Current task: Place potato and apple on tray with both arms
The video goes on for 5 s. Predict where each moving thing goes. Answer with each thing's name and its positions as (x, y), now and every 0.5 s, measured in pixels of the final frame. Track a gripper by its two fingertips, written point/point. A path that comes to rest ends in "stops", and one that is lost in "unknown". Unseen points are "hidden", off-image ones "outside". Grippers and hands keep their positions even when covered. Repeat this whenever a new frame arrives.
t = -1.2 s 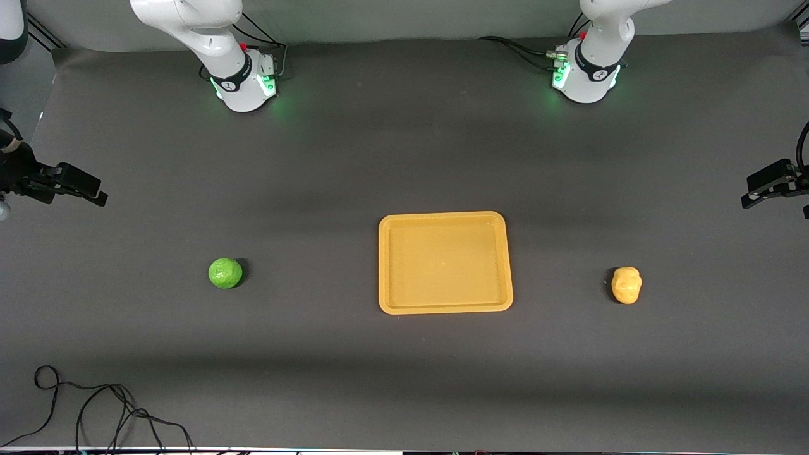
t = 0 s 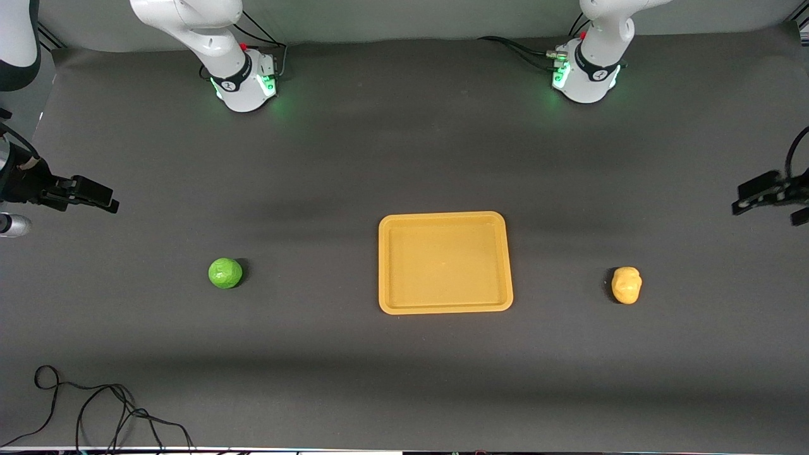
green apple: (225, 273) (225, 273) (225, 273) (225, 273) (225, 273) (225, 273) (222, 273) (217, 272) (280, 271) (356, 269) (425, 264)
yellow potato: (626, 284) (626, 284) (626, 284) (626, 285) (628, 290) (632, 279) (541, 250) hidden hidden (489, 249) (489, 249)
robot's left gripper: (736, 210)/(792, 220) (685, 262)/(730, 273) (632, 280)/(669, 290) (614, 282)/(644, 289) (615, 285)/(638, 290) (627, 279)/(653, 282) (534, 247)/(560, 247) (479, 247)/(502, 246) (475, 256)/(508, 252) (537, 263)/(579, 260) (666, 237)/(714, 241)
robot's right gripper: (69, 206)/(115, 208) (72, 208)/(118, 209) (112, 238)/(155, 238) (186, 262)/(223, 259) (192, 265)/(225, 264) (196, 268)/(228, 268) (205, 274)/(234, 274) (206, 274)/(232, 274) (246, 271)/(276, 270) (347, 269)/(376, 273) (408, 264)/(435, 270)

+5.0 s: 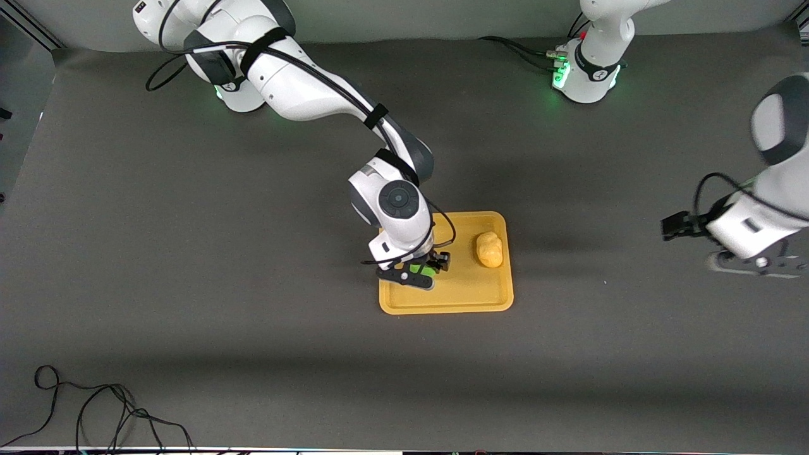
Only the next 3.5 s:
robot's left gripper: (666, 237)/(714, 241) (699, 208)/(755, 212) stops
robot's right gripper: (408, 264)/(435, 270) (417, 260)/(443, 266) (414, 260)/(446, 268) (393, 275)/(427, 284) (267, 279)/(307, 288) (131, 255)/(175, 261) (66, 218)/(110, 223) (79, 199)/(123, 203)

